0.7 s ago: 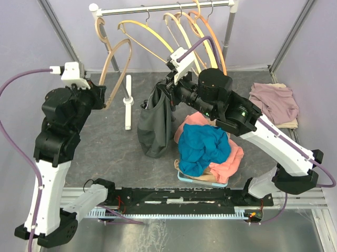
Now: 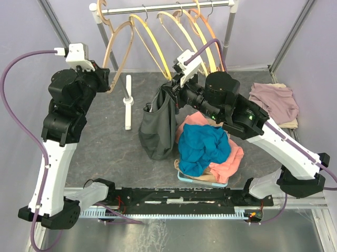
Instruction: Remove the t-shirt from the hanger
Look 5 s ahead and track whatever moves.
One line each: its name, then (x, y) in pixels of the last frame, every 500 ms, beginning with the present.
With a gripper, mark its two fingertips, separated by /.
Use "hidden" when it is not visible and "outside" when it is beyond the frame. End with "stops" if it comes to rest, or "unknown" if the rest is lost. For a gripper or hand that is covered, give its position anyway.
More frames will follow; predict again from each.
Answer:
dark grey t-shirt: (158, 124) (159, 122) (164, 119) (181, 107) (203, 102) (230, 109) (227, 120) (211, 132) (202, 141) (200, 146) (199, 149)
robot's left gripper: (106, 70)/(107, 70) (110, 68)/(112, 68) (105, 72)/(119, 71) (93, 78)/(110, 76) (88, 79)/(105, 77) (88, 76)/(105, 75) (89, 76)/(106, 75) (88, 78)/(105, 76) (90, 77)/(106, 76) (92, 78)/(109, 77) (82, 75)/(100, 75)
robot's right gripper: (164, 85)/(164, 85) (164, 84)/(164, 84) (173, 74)/(173, 74) (195, 49)/(195, 49) (239, 31)/(239, 31) (302, 32)/(302, 32) (279, 50)/(279, 50) (217, 83)/(217, 83) (203, 104)/(203, 104) (210, 129)/(210, 129) (210, 144)/(210, 144)

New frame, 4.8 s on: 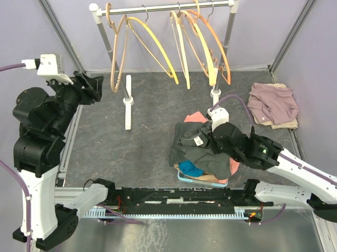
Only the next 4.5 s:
robot's left gripper: (86, 77)/(103, 77) (90, 70)/(107, 72) (95, 70)/(118, 71) (101, 77)/(123, 77) (93, 76)/(116, 75) (90, 72)/(113, 67) (78, 65)/(103, 59) (73, 65)/(96, 57) (71, 61)/(95, 53) (67, 67)/(91, 58)
robot's right gripper: (211, 140)/(211, 140) (204, 150)/(204, 150) (201, 150)/(202, 150) (205, 140)/(220, 136) (231, 110)/(256, 111) (246, 96)/(272, 102) (264, 82)/(286, 92) (260, 71)/(281, 81) (261, 69)/(281, 80) (267, 78)/(288, 91)

